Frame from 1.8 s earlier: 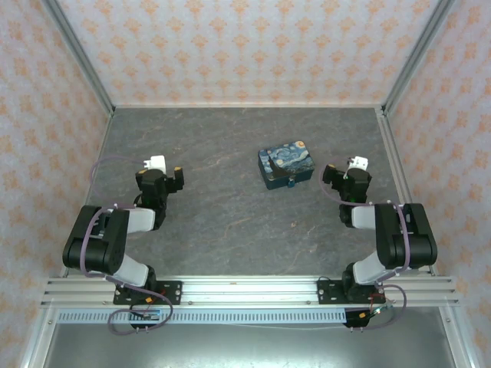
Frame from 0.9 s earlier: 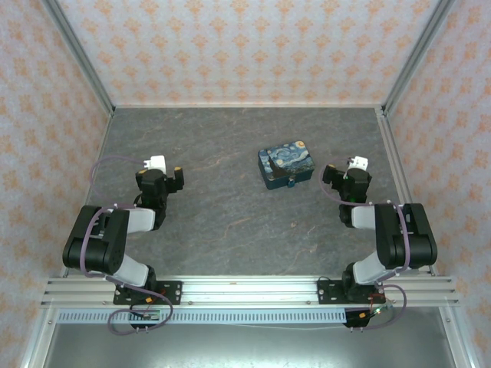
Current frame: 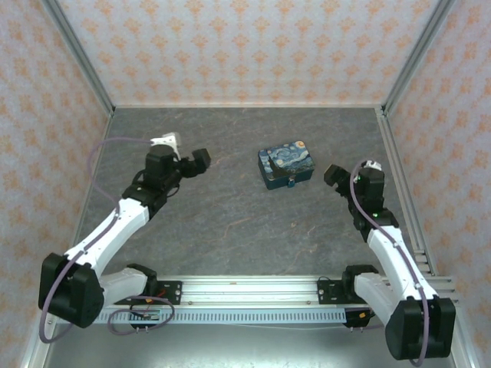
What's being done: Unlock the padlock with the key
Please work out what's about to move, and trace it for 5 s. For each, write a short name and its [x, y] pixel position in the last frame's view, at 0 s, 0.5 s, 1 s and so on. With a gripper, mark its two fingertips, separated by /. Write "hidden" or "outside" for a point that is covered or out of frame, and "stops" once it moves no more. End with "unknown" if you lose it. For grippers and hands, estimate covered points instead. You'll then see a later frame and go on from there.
small silver key: [293, 224] [293, 224] [293, 224] [293, 224] [293, 224] [293, 224] [292, 224] [287, 223] [281, 207] [276, 183] [275, 171]
robot's left gripper: [179, 158]/[204, 152] [236, 172]/[259, 169] [240, 175]/[262, 171] [239, 176]/[261, 172] [238, 176]/[260, 172] [237, 177]/[259, 173] [234, 178]/[257, 173] [232, 176]/[255, 172] [235, 177]/[255, 167] [243, 171]/[257, 158] [263, 164]/[272, 155]
robot's right gripper: [333, 169]/[354, 182] [313, 207]/[328, 216] [297, 217]/[310, 220] [292, 222]/[302, 223] [294, 222]/[301, 223] [296, 222]/[301, 223] [294, 223]/[294, 223] [293, 222]/[293, 222] [285, 210]/[285, 210] [283, 180]/[283, 180] [282, 171]/[282, 171]

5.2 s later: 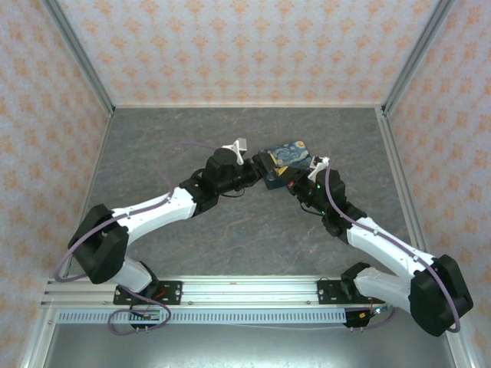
small silver key: [275, 169] [275, 168] [275, 169] [275, 170] [273, 172] [271, 174] [270, 176] [269, 176] [268, 177] [274, 178] [286, 181]
robot's left gripper: [266, 168]/[275, 160] [272, 169]/[278, 164] [274, 166]/[276, 165] [276, 167]/[276, 167] [269, 163]/[269, 163] [268, 168]/[268, 168] [269, 171]/[269, 171] [269, 171]/[269, 171] [268, 171]/[269, 173] [247, 150]/[266, 159] [247, 172]/[268, 167]
robot's right gripper: [281, 170]/[281, 171] [279, 169]/[279, 169] [279, 169]/[279, 169] [281, 170]/[283, 172] [282, 173]/[291, 174] [281, 184]/[288, 175] [268, 183]/[272, 175] [266, 179]/[267, 177] [266, 179]/[266, 179] [277, 183]/[277, 183] [288, 186]/[288, 186]

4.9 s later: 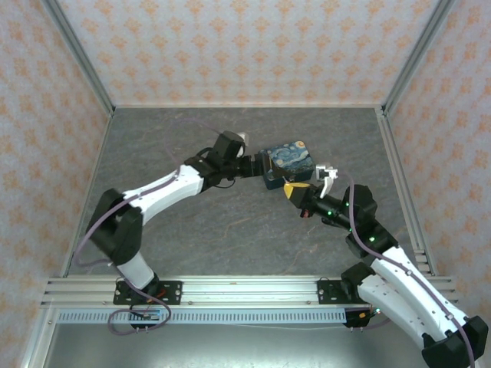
blue Starry Night tin box: [286, 165] [286, 165] [285, 166] [278, 170] [262, 172] [262, 172] [262, 172] [262, 172] [265, 173] [260, 177] [255, 182]
small teal padlock: [291, 183] [291, 183] [289, 184] [280, 189] [260, 190] [260, 190] [260, 190] [260, 190] [262, 190] [254, 195] [246, 200]
robot's left gripper: [245, 167]/[267, 163] [254, 175]/[274, 168] [255, 179]/[273, 171] [246, 183]/[265, 175] [224, 180]/[243, 172] [217, 167]/[237, 159] [229, 162]/[250, 157] [268, 164]/[286, 163] [276, 175]/[293, 175] [267, 183]/[284, 184] [254, 191]/[272, 193]

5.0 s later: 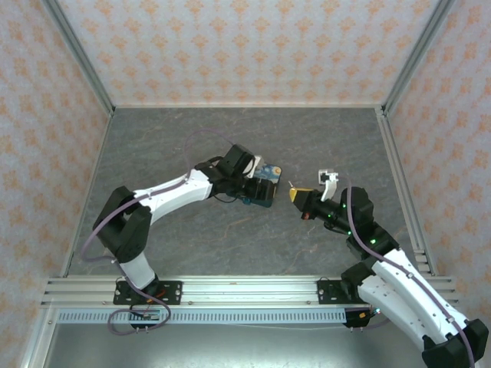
robot's left gripper: [254, 191]/[272, 193] [232, 191]/[252, 194] [228, 194]/[246, 197] [232, 196]/[249, 199] [235, 198]/[251, 201] [240, 196]/[253, 199] [250, 198]/[259, 201] [250, 198]/[257, 199] [249, 196]/[257, 196] [248, 194]/[255, 193] [249, 194]/[253, 193]
robot's right gripper: [292, 191]/[292, 191] [278, 195]/[278, 195] [264, 182]/[264, 182] stops

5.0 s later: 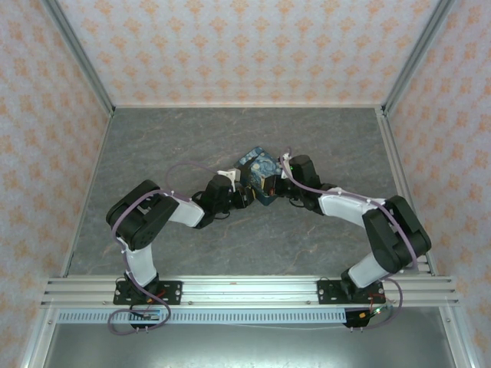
small silver key: hidden [275, 186] [270, 205] [267, 206] [263, 207] [262, 205] [261, 204] [260, 203] stops
robot's right gripper: [264, 183]/[264, 183] [277, 191]/[278, 191] [273, 210]/[273, 210] [267, 215]/[268, 215] [264, 212]/[264, 211] [264, 207]/[264, 207] [263, 206]/[263, 206] [263, 206]/[263, 206] stops

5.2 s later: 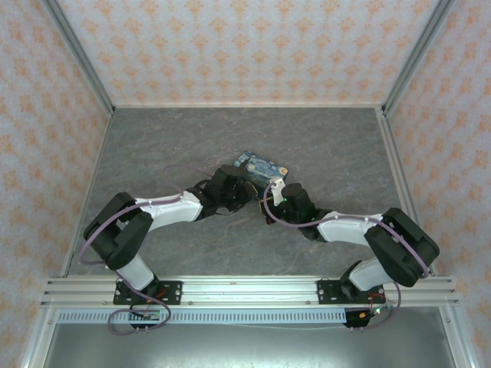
robot's left gripper: [253, 196]/[255, 194] [253, 196]/[255, 193] [254, 196]/[257, 194] [257, 198]/[260, 196] [258, 205]/[265, 199] [244, 207]/[255, 196] [243, 199]/[250, 189] [247, 199]/[252, 191] [251, 197]/[255, 190] [253, 194]/[254, 193] [251, 197]/[252, 196]

